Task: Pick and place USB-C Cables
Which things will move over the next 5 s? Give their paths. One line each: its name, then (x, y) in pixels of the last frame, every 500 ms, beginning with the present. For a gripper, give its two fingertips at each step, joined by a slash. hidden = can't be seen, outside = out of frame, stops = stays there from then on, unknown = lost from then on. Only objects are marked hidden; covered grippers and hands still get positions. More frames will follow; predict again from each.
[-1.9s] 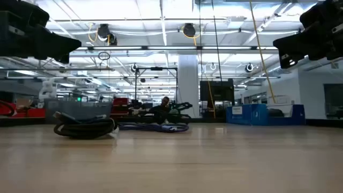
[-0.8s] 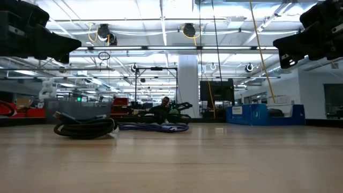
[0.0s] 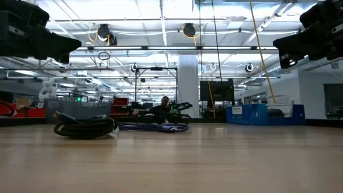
robot's left gripper: (80, 43)/(78, 42) (79, 43)/(78, 42) (80, 43)/(78, 42) (79, 26)/(77, 25) outside outside outside outside outside outside outside
robot's right gripper: (275, 52)/(275, 52) (275, 52)/(275, 52) (275, 52)/(275, 52) (275, 51)/(275, 51) (274, 45)/(274, 45) (268, 48)/(268, 48) (266, 31)/(266, 31) outside outside outside (225, 2)/(225, 2)

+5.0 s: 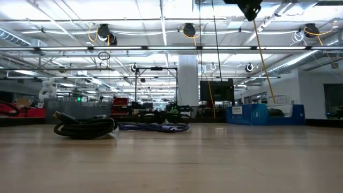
coiled black cable: (85, 127) (85, 127) (85, 127) (84, 127) (81, 119) (95, 73) (98, 39) (96, 47) (92, 76) (93, 99) (92, 106)
robot's left gripper: outside (86, 75)/(62, 70) (84, 114)/(56, 120) (85, 132)/(57, 142) (79, 135)/(72, 138) (100, 78)/(96, 78) (102, 34)/(101, 34) (104, 49)/(104, 49) (100, 78)/(101, 78) (97, 106)/(98, 106) (99, 109)/(101, 109)
robot's right gripper: (225, 2)/(225, 2) (231, 5)/(231, 5) (231, 5)/(231, 5) (233, 13)/(233, 13) (231, 11)/(231, 11) stops

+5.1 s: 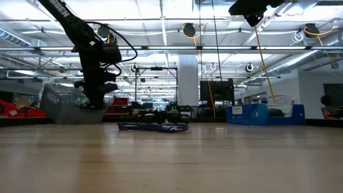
coiled black cable: (92, 106) (91, 98) (90, 102) hidden hidden hidden hidden hidden hidden hidden hidden
robot's left gripper: (99, 108)/(101, 109) (99, 96)/(100, 97) (95, 106)/(97, 106) (92, 98)/(97, 100) (106, 59)/(108, 58) (118, 35)/(118, 31) (121, 34)/(121, 31) (130, 37)/(129, 34) (131, 36)/(130, 33) (131, 36)/(131, 33) (133, 34)/(132, 31)
robot's right gripper: (230, 12)/(230, 12) (230, 12)/(230, 12) (230, 12)/(230, 12) (223, 21)/(223, 21) (188, 46)/(188, 46) (164, 73)/(167, 77) (146, 99)/(150, 102) (146, 106)/(150, 106) (145, 106)/(149, 106) (145, 109)/(150, 110) (147, 130)/(151, 129)

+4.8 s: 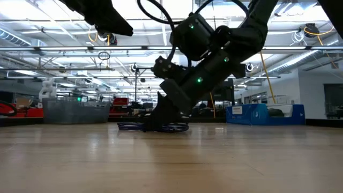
bundled purple cable: (153, 128) (152, 128) (150, 127) (156, 122) (174, 94) (194, 69) (221, 57) (235, 47) (222, 17) (236, 5) (227, 3)
robot's left gripper: (133, 34)/(132, 31) (133, 34)/(132, 31) (133, 34)/(132, 31) (133, 34)/(132, 31) (133, 34)/(132, 30) (133, 34)/(132, 30) (133, 34)/(132, 30) (134, 31)/(134, 27) (137, 25)/(137, 21) (140, 20)/(140, 15) (158, 8)/(159, 3)
robot's right gripper: (147, 126)/(151, 125) (149, 132)/(151, 131) (150, 132)/(151, 132) (155, 120)/(155, 120) (168, 92)/(168, 92) (192, 69)/(192, 69) (216, 54)/(215, 55) (229, 46)/(228, 47) (214, 17)/(214, 18) outside outside

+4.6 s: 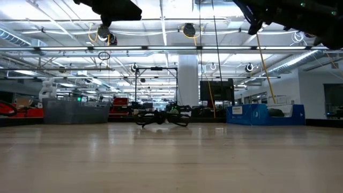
bundled purple cable: (240, 3) (224, 3) (209, 3) (200, 3) (200, 2) (200, 1) (171, 8) (137, 25) (111, 50) (88, 78) (81, 97)
robot's left gripper: (141, 17)/(141, 13) (166, 3)/outside outside outside outside outside outside (136, 14)/(137, 13) (115, 42)/(116, 41) (96, 71)/(97, 71) (88, 95)/(89, 95)
robot's right gripper: outside outside outside outside outside outside outside/(205, 7) (205, 23)/(206, 27) (205, 31)/(207, 33) stops

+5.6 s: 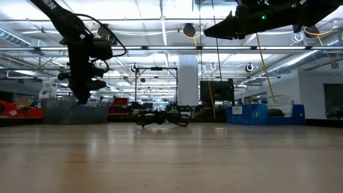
bow-shaped black cable bundle: (162, 118) (162, 118) (162, 118) (162, 118) (162, 118) (162, 118) (162, 118) (163, 118) (167, 109) (171, 93) (173, 85)
robot's left gripper: (84, 104)/(85, 104) (84, 103)/(88, 105) (90, 91)/(96, 92) (125, 65)/(129, 64) (141, 62)/(144, 60) (144, 79)/(149, 78) (147, 82)/(151, 81) (147, 82)/(151, 81) (148, 82)/(150, 82) (153, 76)/(154, 77) (163, 89)/(164, 94)
robot's right gripper: (205, 32)/(207, 34) (205, 32)/(207, 34) (202, 40)/(204, 42) (190, 66)/(192, 68) (177, 98)/(178, 98) (174, 120)/(176, 117) (175, 122)/(176, 120) (176, 122)/(176, 121) (178, 110)/(178, 110) (181, 88)/(181, 88) (183, 81)/(183, 81)

